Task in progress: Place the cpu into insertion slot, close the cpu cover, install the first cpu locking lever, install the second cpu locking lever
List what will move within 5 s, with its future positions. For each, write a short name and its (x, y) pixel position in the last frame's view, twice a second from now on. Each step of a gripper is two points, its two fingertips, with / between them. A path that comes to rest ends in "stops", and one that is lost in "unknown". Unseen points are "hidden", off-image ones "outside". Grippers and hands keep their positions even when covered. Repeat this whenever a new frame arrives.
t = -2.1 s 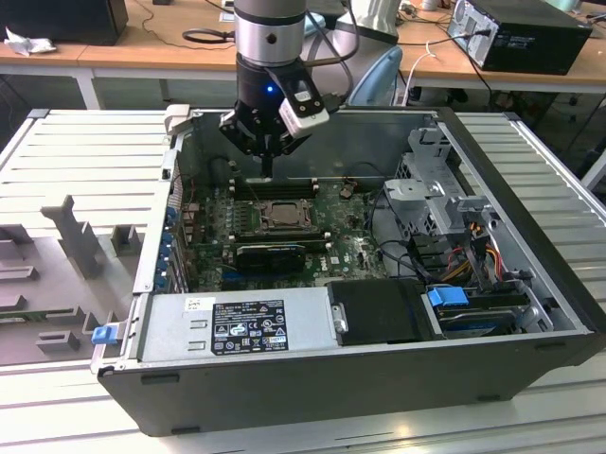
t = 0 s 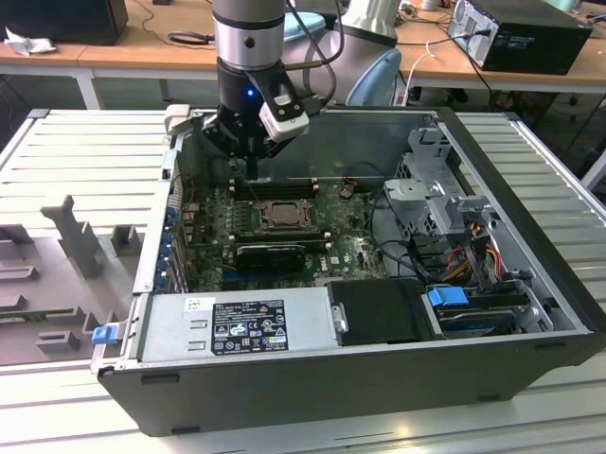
gripper: (252, 179)/(252, 179) (245, 181)/(245, 181) (235, 186)/(235, 186) (235, 187)/(235, 187) (233, 186)/(232, 186) (232, 181)/(232, 181) (236, 180)/(236, 180) (242, 180)/(241, 180) (246, 180)/(246, 180) (249, 180)/(248, 180) (251, 180)/(250, 180)

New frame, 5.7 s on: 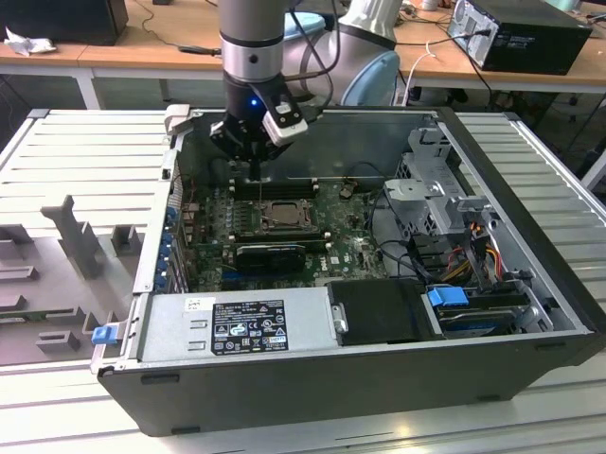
metal CPU locking lever: (260, 192) (271, 193) (279, 193) stops
gripper: (255, 180)/(255, 180) (259, 180)/(258, 180) (261, 181)/(261, 181) (264, 182)/(263, 182) (271, 183)/(270, 183) (275, 186)/(275, 186) (278, 188)/(278, 188) (284, 189)/(283, 189) (285, 187)/(285, 187) (288, 189)/(288, 189) (293, 191)/(292, 191)

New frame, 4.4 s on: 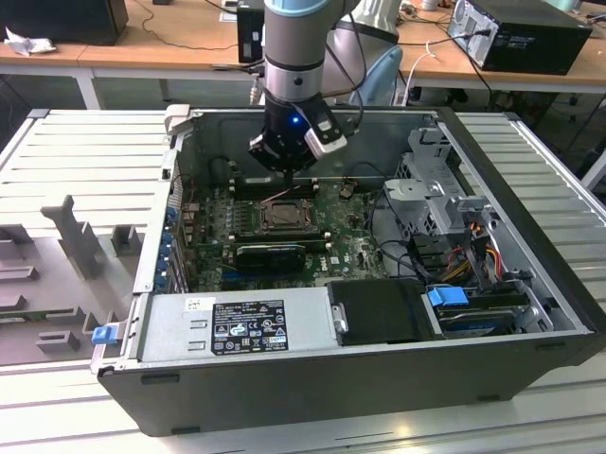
gripper: (287, 188)/(287, 188) (292, 190)/(292, 190) (293, 194)/(293, 194) (293, 196)/(292, 196) (292, 199)/(292, 199) (292, 200)/(292, 200) (293, 201)/(292, 201) (292, 201)/(292, 201) (293, 196)/(292, 196) stops

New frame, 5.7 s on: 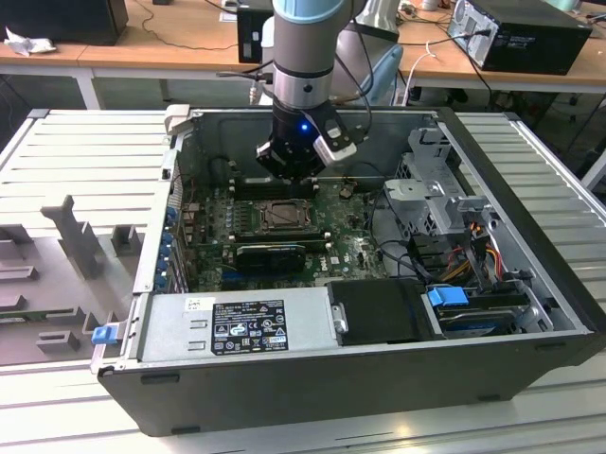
gripper: (294, 196)/(293, 196) (294, 195)/(294, 195) (295, 186)/(295, 186) (295, 184)/(295, 184) (296, 188)/(295, 188) (297, 198)/(297, 198) (299, 208)/(298, 208) (299, 213)/(298, 213) (290, 219)/(290, 219) (281, 224)/(281, 224) (278, 228)/(277, 228)

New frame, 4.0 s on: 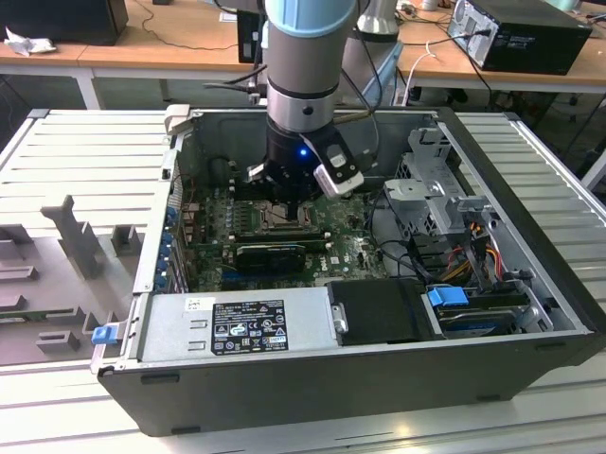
gripper: (290, 219)/(290, 219) (281, 224)/(281, 224) (278, 228)/(277, 228) (274, 228)/(273, 228) (270, 229)/(270, 229) (267, 229)/(266, 229) (265, 230)/(264, 230) stops

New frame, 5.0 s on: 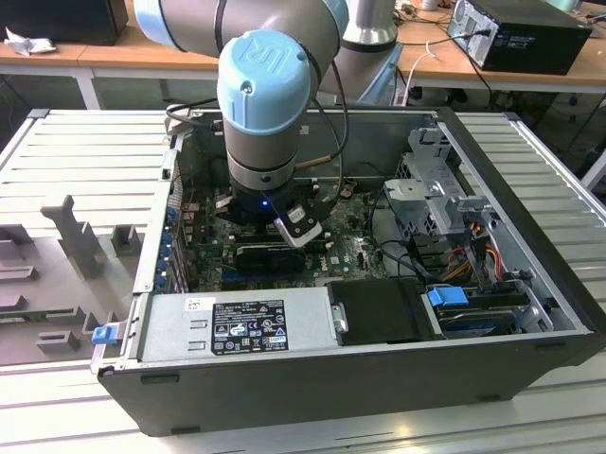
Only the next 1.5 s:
gripper: (261, 232)/(260, 232) (259, 231)/(259, 232) (258, 222)/(258, 222) (258, 218)/(258, 218)

